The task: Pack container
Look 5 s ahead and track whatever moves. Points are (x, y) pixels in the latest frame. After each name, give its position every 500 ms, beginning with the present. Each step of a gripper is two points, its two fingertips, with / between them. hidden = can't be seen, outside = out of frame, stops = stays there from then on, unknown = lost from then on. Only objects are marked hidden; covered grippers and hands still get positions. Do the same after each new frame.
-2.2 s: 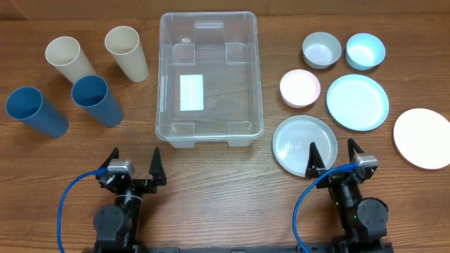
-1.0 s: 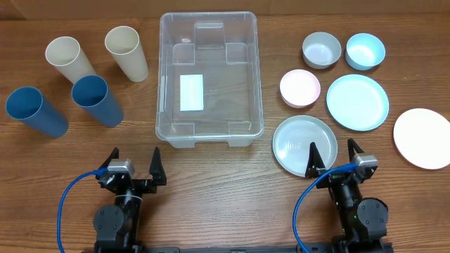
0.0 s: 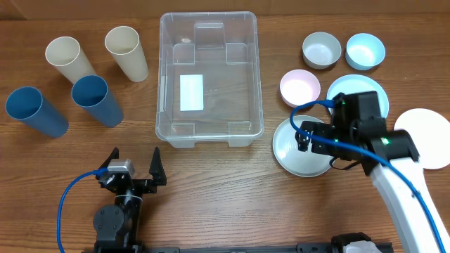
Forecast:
grey plate: (304, 145) (304, 145) (304, 145) (304, 144) (313, 125) (244, 81) (217, 86) (208, 100) (214, 94) (214, 98) (214, 99)
robot's right gripper: (296, 138)/(331, 143) (320, 148)/(350, 167) (324, 160)/(338, 173) (326, 170)/(326, 171) (339, 152)/(339, 152) (284, 81)/(284, 81) (231, 95)/(231, 95) (238, 103)/(238, 103) (229, 101)/(240, 100) (221, 91)/(234, 86) (200, 82)/(213, 76)

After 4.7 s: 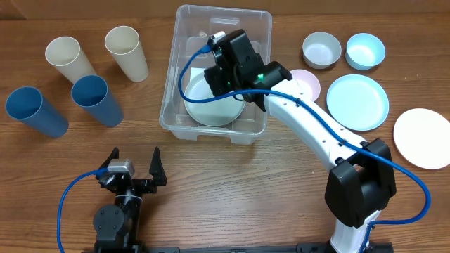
light blue plate: (357, 103) (357, 103) (357, 103) (357, 103) (357, 103) (357, 103) (357, 103) (357, 103) (357, 103) (354, 102) (348, 102)
robot's right gripper: (206, 78)/(220, 71) (202, 94)/(215, 87) (205, 103)/(216, 98) (208, 111)/(219, 106) (210, 124)/(221, 118) (207, 130)/(218, 123) (221, 72)/(239, 66) (328, 48)/(351, 60) (374, 109)/(394, 124) (361, 129)/(371, 137) (366, 134)/(366, 134)

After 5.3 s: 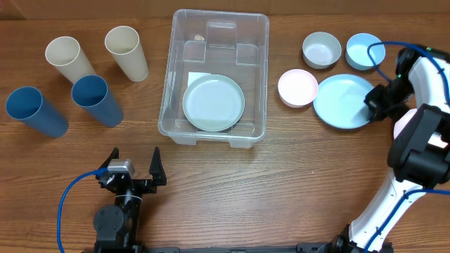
clear plastic bin: (214, 77) (214, 77) (214, 77) (214, 77) (219, 78) (223, 78) stops
light blue plate: (345, 101) (346, 63) (313, 52) (244, 78) (217, 98) (219, 103) stops
pale pink plate: (423, 138) (423, 138) (423, 138) (423, 138) (423, 138) (423, 138) (423, 138) (423, 138) (423, 138) (423, 138) (413, 132)
robot's right gripper: (371, 123)/(371, 123) (391, 95)/(391, 95) (297, 54)/(297, 54) (248, 86)/(248, 86) (246, 99)/(246, 99) (231, 106)/(253, 103) (255, 63)/(282, 62) (396, 64)/(417, 83) (446, 138)/outside (425, 158)/(436, 179) (424, 169)/(424, 170)

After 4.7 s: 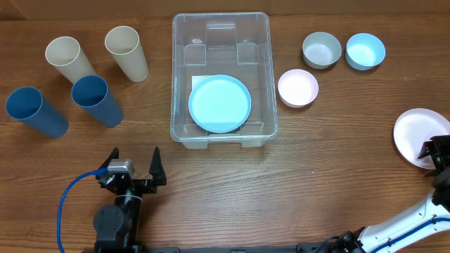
pale pink plate: (423, 138) (406, 127) (399, 77) (297, 47) (236, 71) (223, 92) (222, 102) (223, 104) (223, 104) (220, 104) (219, 103)
robot's right gripper: (423, 163)/(432, 179) (417, 160)/(417, 160) (417, 102)/(417, 102) (327, 53)/(327, 53) (263, 79)/(264, 79) (253, 97)/(253, 97) (239, 104)/(258, 103) (241, 80)/(261, 79) (297, 90)/(316, 94) (284, 103)/(302, 106) (284, 94)/(303, 97)

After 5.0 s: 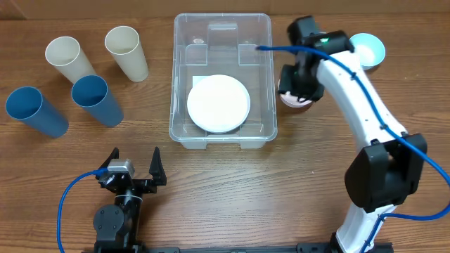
pink bowl: (298, 88) (298, 88) (296, 88) (301, 83) (288, 48) (247, 33) (237, 43) (238, 53) (239, 60) stops
robot's right gripper: (284, 94)/(303, 97) (306, 93)/(322, 99) (311, 102)/(311, 103) (317, 102)/(317, 102) (318, 55)/(318, 55) (261, 30)/(261, 30) (257, 48)/(257, 48) (256, 50)/(260, 49) (251, 48)/(262, 46) (303, 20)/(320, 23) (333, 39)/(346, 46)

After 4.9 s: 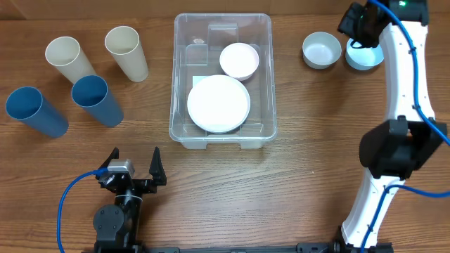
grey bowl: (321, 50) (321, 50) (316, 56) (294, 30) (250, 18) (234, 34) (239, 52) (240, 59) stops
robot's right gripper: (339, 32)/(352, 39) (322, 65)/(332, 71) (325, 80)/(325, 80) (337, 27)/(338, 27) (257, 25)/(257, 25) (251, 45)/(251, 45) (249, 44)/(261, 44) (243, 40)/(256, 41) (329, 33)/(341, 39) (379, 46)/(390, 53) (368, 54)/(378, 64)

